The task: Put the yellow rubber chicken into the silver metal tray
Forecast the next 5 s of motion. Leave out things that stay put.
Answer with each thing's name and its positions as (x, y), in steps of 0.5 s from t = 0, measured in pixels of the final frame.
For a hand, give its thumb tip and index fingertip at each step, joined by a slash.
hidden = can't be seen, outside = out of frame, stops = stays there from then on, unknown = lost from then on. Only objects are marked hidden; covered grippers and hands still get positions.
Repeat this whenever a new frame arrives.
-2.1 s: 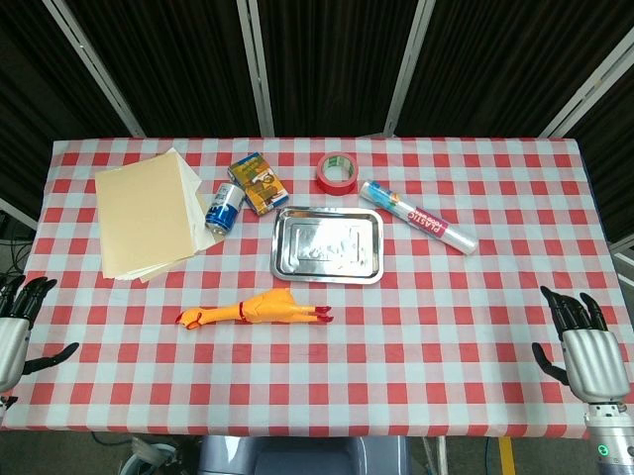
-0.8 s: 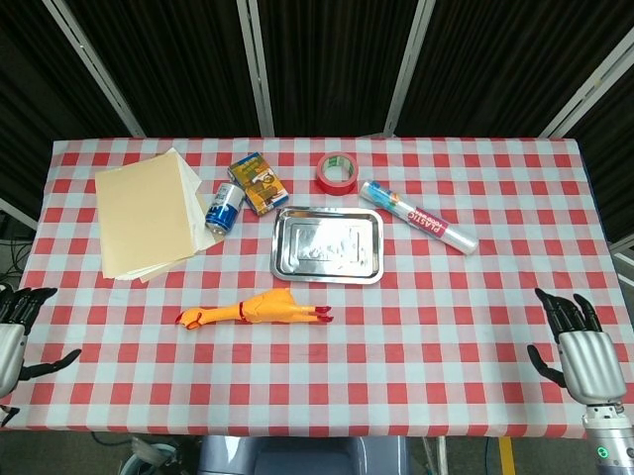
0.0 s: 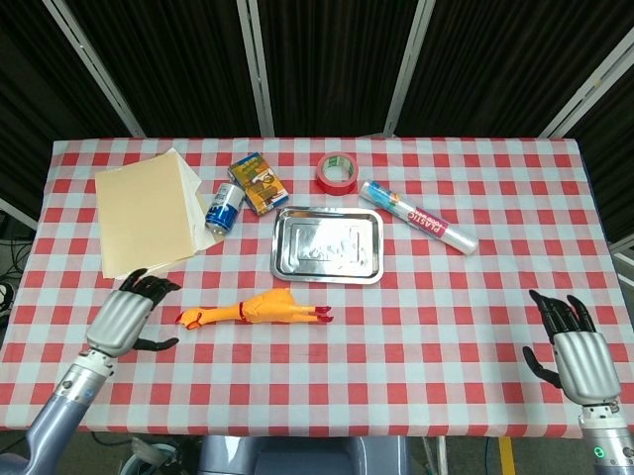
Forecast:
yellow rubber chicken: (260, 310) (260, 310) (260, 310) (260, 310) (260, 298) (264, 283) (287, 288) (321, 288) (346, 291) (366, 298) (371, 300)
left robot hand: (177, 340)/(181, 287) (222, 335)/(225, 290) (237, 330)/(237, 292) (243, 325)/(242, 298) (240, 309)/(239, 289) (243, 294)/(242, 272) (269, 293)/(274, 270) (303, 291)/(311, 269) (329, 294)/(338, 272) (348, 302)/(358, 280) (355, 306)/(365, 283)
right robot hand: (525, 347)/(530, 290) (532, 350)/(538, 294) (538, 352)/(546, 296) (543, 355)/(552, 298) (540, 355)/(549, 297) (525, 351)/(530, 293) (476, 345)/(472, 283) (424, 349)/(411, 280) (397, 340)/(388, 268) (389, 333)/(382, 263) (387, 323)/(382, 261)

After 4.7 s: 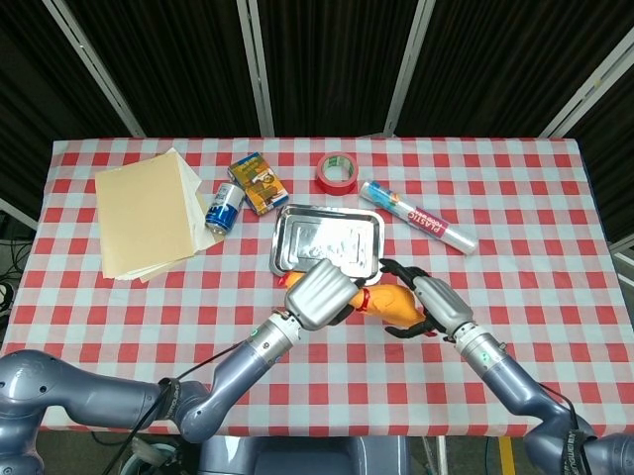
right robot hand: (385, 329)/(379, 260) (388, 320)/(383, 262) (387, 316)/(387, 280) (388, 315)/(386, 273) (393, 316)/(390, 251) (395, 315)/(392, 273) (395, 310)/(392, 275) (397, 310)/(394, 274) (400, 312)/(396, 262) (401, 312)/(396, 264) (403, 308)/(395, 272)

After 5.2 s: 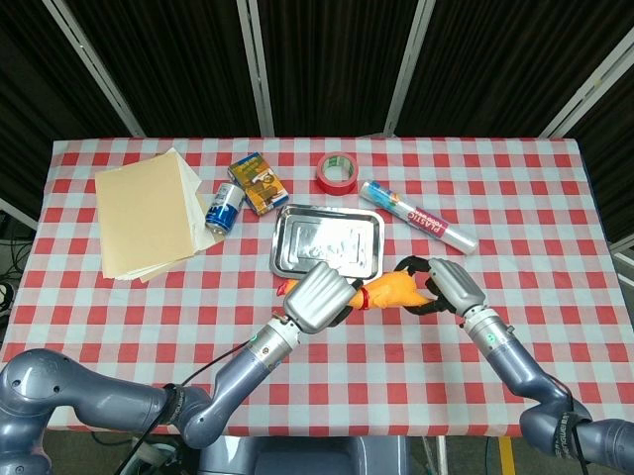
yellow rubber chicken: (369, 293) (369, 292) (367, 290) (355, 280) (323, 255) (304, 240) (314, 242) (317, 239) (316, 247) stops
left robot hand: (352, 306)/(362, 282) (352, 303)/(361, 279) (350, 300)/(359, 277) (335, 290)/(341, 265) (299, 268)/(298, 242) (281, 252)/(277, 230) (294, 255)/(291, 233) (302, 258)/(299, 221) (300, 267)/(299, 205) (257, 270)/(248, 206) (168, 301)/(151, 237)
right robot hand: (404, 306)/(395, 270) (406, 307)/(398, 269) (408, 317)/(402, 252) (427, 315)/(425, 244) (467, 305)/(477, 231) (470, 304)/(481, 230) (474, 302)/(488, 229) (474, 302)/(487, 228) (476, 302)/(490, 227) (488, 303)/(504, 228) (512, 307)/(532, 235)

